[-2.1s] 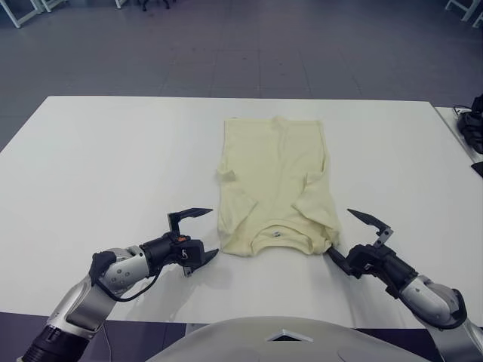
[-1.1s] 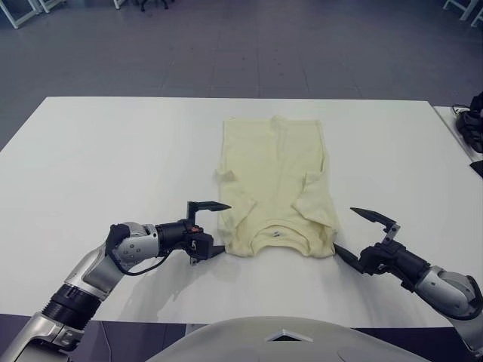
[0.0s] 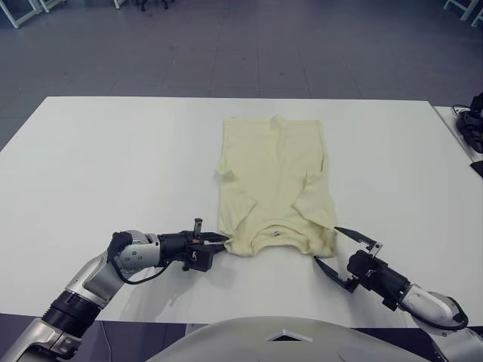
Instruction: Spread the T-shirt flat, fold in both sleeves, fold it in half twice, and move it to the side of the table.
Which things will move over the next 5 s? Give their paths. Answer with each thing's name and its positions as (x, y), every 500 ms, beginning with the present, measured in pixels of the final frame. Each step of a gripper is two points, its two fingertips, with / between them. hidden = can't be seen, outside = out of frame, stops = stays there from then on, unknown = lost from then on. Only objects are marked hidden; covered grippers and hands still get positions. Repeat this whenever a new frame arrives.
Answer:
pale yellow T-shirt: (276, 188) (276, 188) (276, 188) (277, 188) (278, 195) (277, 218) (274, 243) (271, 244) (270, 235) (270, 226) (272, 220)
left gripper: (229, 238)/(228, 246) (229, 239)/(227, 245) (228, 240)/(227, 245) (229, 238)/(227, 242) (223, 240)/(220, 245) (210, 267)/(208, 273) (202, 293)/(202, 301) (208, 254)/(210, 262) (207, 203)/(211, 210) (209, 182)/(213, 187) (214, 172)/(218, 179)
right gripper: (334, 227)/(313, 256) (334, 234)/(319, 257) (335, 240)/(325, 257) (334, 246)/(330, 254) (339, 258)/(338, 263) (353, 272)/(352, 279) (367, 277)/(366, 287) (352, 238)/(351, 247) (331, 193)/(328, 200) (325, 175)/(321, 181) (321, 158)/(315, 164)

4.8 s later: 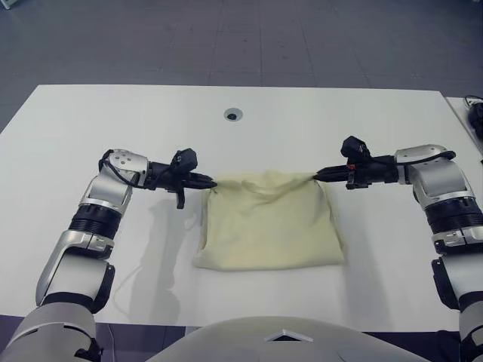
pale yellow T-shirt: (270, 222) (274, 217) (274, 215) (274, 213) (273, 213) (271, 214) (266, 216) (260, 218) stops
left gripper: (214, 179)/(217, 185) (215, 161)/(220, 170) (223, 198)/(224, 204) (223, 206)/(224, 215) (217, 214)/(220, 242) (210, 201)/(217, 240) (211, 173)/(219, 212) (215, 143)/(222, 179) (215, 91)/(227, 131) (209, 134)/(223, 173) (184, 175)/(195, 213)
right gripper: (316, 172)/(312, 177) (328, 138)/(320, 144) (317, 162)/(319, 174) (316, 162)/(325, 177) (315, 199)/(319, 205) (316, 226)/(318, 230) (308, 232)/(310, 236) (299, 236)/(300, 239) (292, 209)/(293, 212) (305, 180)/(306, 183) (315, 194)/(311, 205)

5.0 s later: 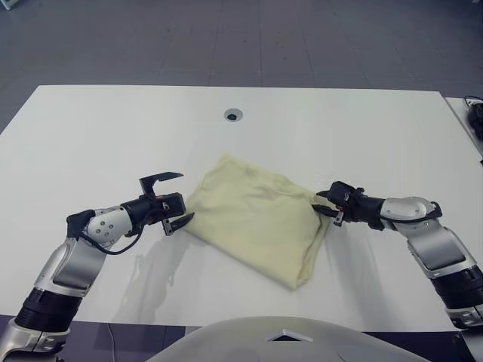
pale yellow T-shirt: (257, 219) (260, 207) (259, 200) (251, 189) (251, 189) (250, 190) (249, 191) (247, 191) (246, 190) (246, 188) (245, 185)
left gripper: (184, 175)/(195, 213) (202, 137)/(207, 173) (230, 116)/(225, 154) (225, 99)/(219, 141) (248, 61)/(238, 119) (222, 135)/(220, 184) (203, 197)/(207, 237) (217, 214)/(215, 244) (220, 215)/(214, 245) (220, 213)/(213, 243) (218, 212)/(212, 238)
right gripper: (315, 194)/(311, 205) (318, 193)/(312, 220) (308, 202)/(291, 239) (311, 187)/(302, 231) (312, 195)/(307, 235) (303, 192)/(303, 231) (295, 193)/(300, 226) (289, 209)/(296, 222) (287, 214)/(288, 223) (286, 210)/(282, 219) (286, 199)/(281, 211)

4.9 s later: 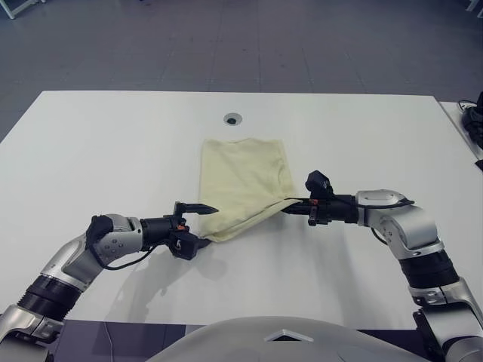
pale yellow T-shirt: (244, 185) (246, 185) (250, 201) (255, 229) (259, 248) (259, 233) (260, 225) (260, 225) (260, 224) (260, 222) (283, 211)
left gripper: (220, 210)/(213, 240) (211, 220)/(208, 233) (208, 240)/(206, 250) (199, 267)/(198, 276) (196, 257)/(196, 267) (212, 196)/(214, 206) (219, 164)/(224, 179) (210, 145)/(223, 170) (227, 203)/(230, 227) (218, 183)/(228, 215) (200, 136)/(223, 167)
right gripper: (285, 199)/(281, 210) (288, 201)/(283, 212) (297, 226)/(299, 235) (310, 255)/(312, 266) (315, 246)/(310, 259) (302, 201)/(296, 210) (297, 192)/(294, 197) (291, 171)/(285, 181) (248, 194)/(247, 198) (245, 178)/(245, 180) (261, 168)/(263, 171)

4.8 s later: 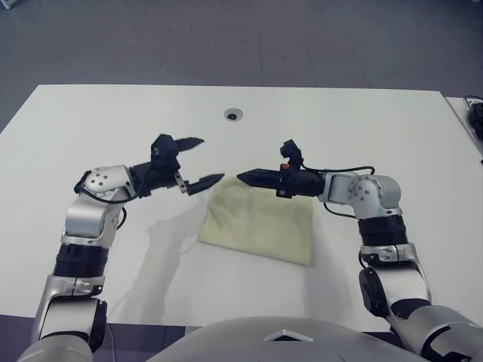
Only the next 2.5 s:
pale yellow T-shirt: (260, 219) (317, 198) (374, 176) (386, 172) stops
left gripper: (205, 140)/(225, 173) (193, 129)/(219, 158) (182, 117)/(214, 143) (182, 117)/(208, 135) (185, 120)/(201, 129) (187, 122)/(196, 124)
right gripper: (236, 175)/(238, 178) (298, 157)/(300, 161) (359, 139)/(363, 144) (363, 138)/(368, 141) (352, 142)/(358, 142) (343, 145)/(351, 143)

